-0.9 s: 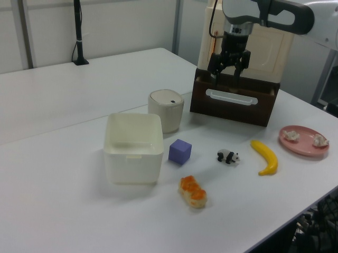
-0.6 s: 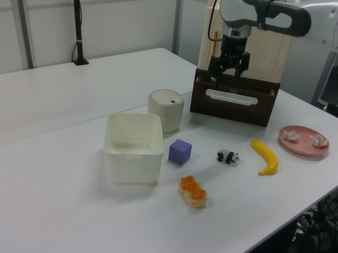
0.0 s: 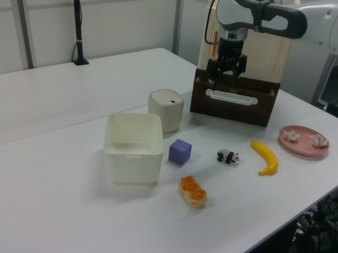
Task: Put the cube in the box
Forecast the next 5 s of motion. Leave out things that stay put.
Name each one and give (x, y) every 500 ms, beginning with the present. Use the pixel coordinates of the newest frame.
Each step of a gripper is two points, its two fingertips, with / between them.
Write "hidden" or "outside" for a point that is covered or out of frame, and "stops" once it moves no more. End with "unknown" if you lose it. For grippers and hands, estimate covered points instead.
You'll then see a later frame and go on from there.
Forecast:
purple cube: (180, 152) (180, 152) (180, 152) (180, 152) (179, 152) (178, 153) (181, 132) (174, 111) (148, 120) (144, 149) (140, 150)
gripper: (233, 85)/(213, 89) (225, 91)/(207, 98) (212, 107)/(199, 116) (197, 130)/(188, 141) (191, 143)/(183, 156) (183, 152)/(175, 164) (186, 141)/(181, 150) (178, 115)/(171, 122) (152, 119)/(143, 126) (147, 123)/(132, 134) (182, 101)/(165, 109)

